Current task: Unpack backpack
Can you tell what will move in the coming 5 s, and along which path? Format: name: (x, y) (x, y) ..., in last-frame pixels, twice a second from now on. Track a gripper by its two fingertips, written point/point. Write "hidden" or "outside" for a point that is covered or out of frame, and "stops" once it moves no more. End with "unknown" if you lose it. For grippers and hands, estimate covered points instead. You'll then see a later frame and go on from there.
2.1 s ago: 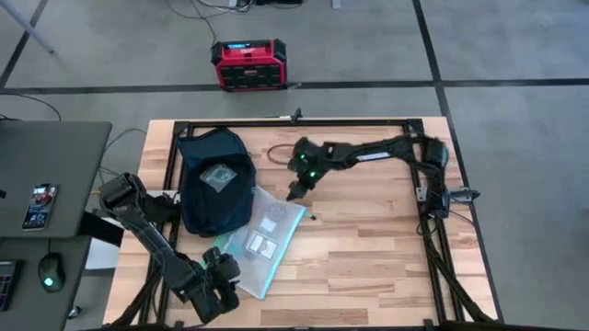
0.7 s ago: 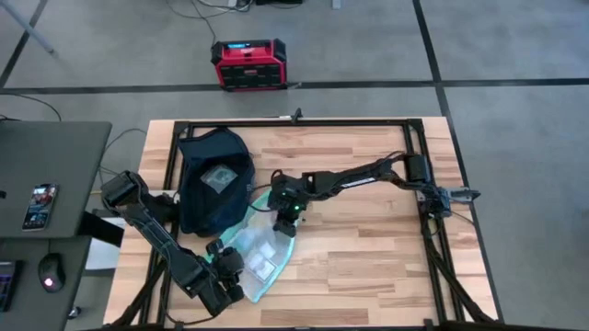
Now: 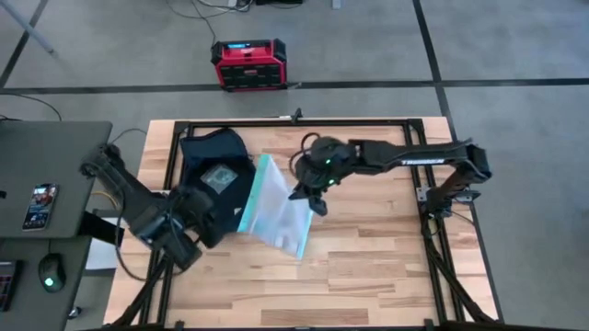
navy blue backpack: (217, 182) (219, 178) (240, 193) (261, 207) (268, 208) (254, 189) (246, 182) (229, 171) (226, 171) stops
translucent zip pouch with teal trim: (279, 208) (292, 186) (290, 183) (289, 179) (286, 176) (280, 173) (265, 164) (248, 171) (247, 170) (245, 170) (240, 168)
small clear plastic packet: (218, 177) (217, 167) hidden hidden hidden (248, 178) hidden hidden hidden hidden hidden
left gripper: (190, 199)/(211, 201) (194, 191)/(211, 192) (218, 197)/(230, 198) (242, 203)/(250, 203) (251, 200)/(255, 200) (235, 184)/(240, 184) (227, 178)/(231, 177) (222, 175)/(228, 174) (227, 177)/(238, 174) (231, 178)/(245, 175) (235, 180)/(245, 177)
right gripper: (289, 197)/(291, 200) (304, 175)/(306, 177) (297, 171)/(299, 174) (291, 167)/(293, 170) (283, 164)/(285, 167) (273, 164)/(275, 167) (266, 152)/(269, 156) (259, 190)/(263, 197) (286, 183)/(292, 188) (296, 180)/(303, 184) (283, 183)/(287, 189)

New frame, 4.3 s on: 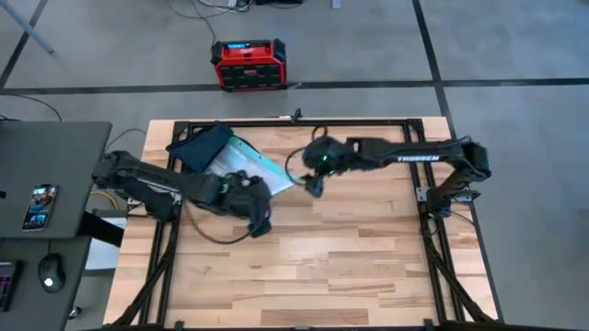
navy blue backpack: (225, 171) (224, 170) (223, 169) (223, 168) (223, 166) (223, 168) (230, 167) (246, 163) (260, 166) (275, 169) (289, 172)
translucent zip pouch with teal trim: (247, 170) (242, 169) (237, 167) (234, 166) (232, 165) (233, 167) (238, 168) (251, 165) (263, 170) (274, 175) (285, 180)
left gripper: (230, 177)/(245, 175) (234, 180)/(245, 176) (237, 182)/(245, 178) (237, 182)/(242, 177) (234, 181)/(239, 176) (233, 184)/(238, 178) (231, 184)/(237, 179) (234, 181)/(240, 177) (241, 183)/(246, 179) (247, 185)/(252, 181) (254, 188)/(258, 183)
right gripper: (302, 178)/(309, 182) (288, 182)/(293, 187) (274, 185)/(277, 192) (264, 185)/(266, 191) (261, 182)/(264, 186) (260, 186)/(262, 190) (260, 193)/(263, 196) (262, 199)/(266, 202) (265, 198)/(270, 202) (268, 198)/(273, 202) (271, 198)/(277, 202)

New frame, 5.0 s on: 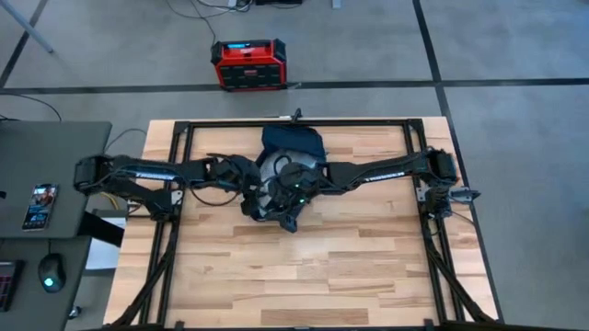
translucent zip pouch with teal trim: (285, 180) (284, 182) (282, 184) (281, 187) (284, 184) (288, 182) (292, 180) (291, 181) (294, 181) (295, 193) (295, 194)
left gripper: (254, 188)/(258, 183) (248, 190)/(252, 185) (243, 192)/(246, 187) (237, 194)/(240, 188) (244, 194)/(247, 187) (251, 194)/(253, 185) (258, 194)/(260, 183) (265, 195)/(264, 187) (263, 191)/(263, 186) (262, 188)/(262, 183) (249, 173)/(251, 159)
right gripper: (271, 198)/(277, 202) (271, 192)/(276, 196) (270, 187)/(276, 190) (270, 181)/(275, 184) (273, 182)/(279, 184) (276, 182)/(283, 184) (280, 183)/(286, 185) (279, 184)/(285, 186) (282, 185)/(288, 186) (283, 192)/(290, 194) (289, 161)/(297, 163)

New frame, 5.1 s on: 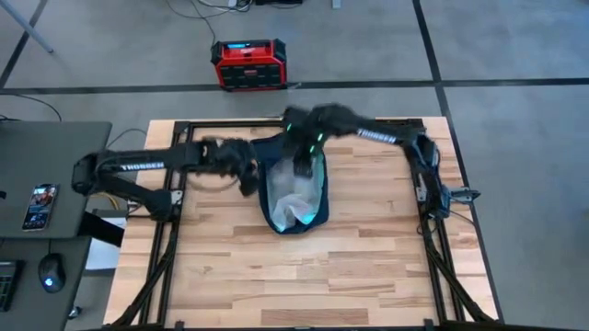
navy blue backpack: (293, 183) (292, 184) (291, 185) (288, 193) (281, 212) (276, 223) (277, 223) (277, 223) (270, 216) stops
translucent zip pouch with teal trim: (294, 194) (294, 194) (294, 194) (290, 202) (278, 220) (271, 232) (271, 231) (271, 231) (264, 218) (262, 215) (260, 215)
left gripper: (246, 169)/(248, 154) (250, 164)/(254, 153) (255, 158)/(259, 153) (256, 165)/(260, 163) (251, 191)/(256, 190) (249, 209)/(254, 209) (251, 216)/(258, 218) (254, 222)/(261, 226) (245, 201)/(256, 206) (258, 206)/(272, 207) (275, 234)/(288, 235)
right gripper: (291, 153)/(299, 155) (295, 150)/(302, 153) (299, 148)/(305, 150) (301, 157)/(306, 158) (301, 183)/(306, 184) (301, 196)/(307, 198) (304, 191)/(311, 193) (307, 186)/(316, 188) (306, 206)/(311, 209) (315, 210)/(320, 213) (316, 214)/(321, 218)

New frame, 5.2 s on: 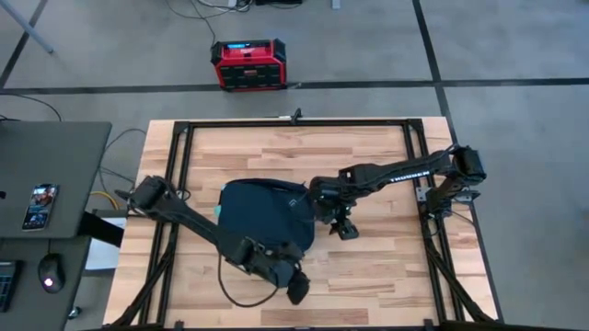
left gripper: (282, 246)/(294, 248) (280, 241)/(291, 242) (279, 236)/(286, 236) (279, 233)/(285, 233) (280, 232)/(285, 232) (281, 230)/(286, 231) (282, 230)/(286, 231) (283, 230)/(288, 231) (277, 238)/(283, 239) (265, 240)/(277, 240) (277, 231)/(287, 229)
right gripper: (316, 216)/(321, 221) (314, 220)/(319, 225) (313, 222)/(318, 227) (311, 223)/(316, 228) (308, 225)/(313, 231) (306, 226)/(310, 233) (306, 230)/(310, 235) (301, 236)/(305, 240) (314, 234)/(318, 237) (313, 233)/(317, 237) (306, 232)/(309, 235)

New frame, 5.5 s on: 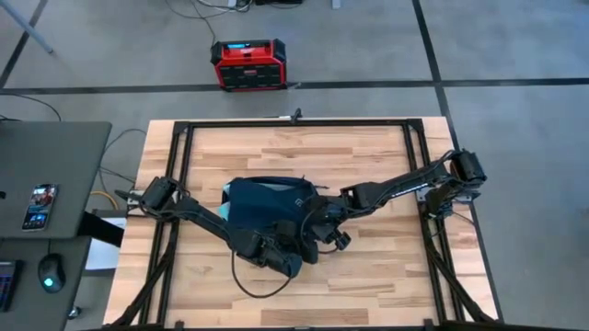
navy blue backpack: (272, 212) (275, 209) (281, 214) (293, 221) (303, 224) (305, 224) (305, 224) (306, 224) (309, 226) (311, 228) (313, 230)
translucent zip pouch with teal trim: (265, 212) (268, 209) (275, 214) (287, 222) (296, 226) (298, 226) (298, 226) (301, 226) (303, 227) (305, 229) (307, 230)
left gripper: (280, 226)/(286, 224) (283, 221)/(288, 220) (274, 226)/(280, 225) (248, 231)/(256, 230) (241, 234)/(252, 235) (223, 221)/(246, 228) (226, 215)/(242, 224) (246, 212)/(259, 224) (244, 205)/(258, 217) (243, 198)/(257, 210) (241, 191)/(257, 202)
right gripper: (304, 230)/(307, 234) (306, 230)/(309, 234) (317, 228)/(321, 232) (334, 224)/(338, 228) (341, 225)/(345, 229) (348, 211)/(352, 218) (335, 210)/(341, 218) (329, 218)/(334, 222) (330, 220)/(334, 223) stops

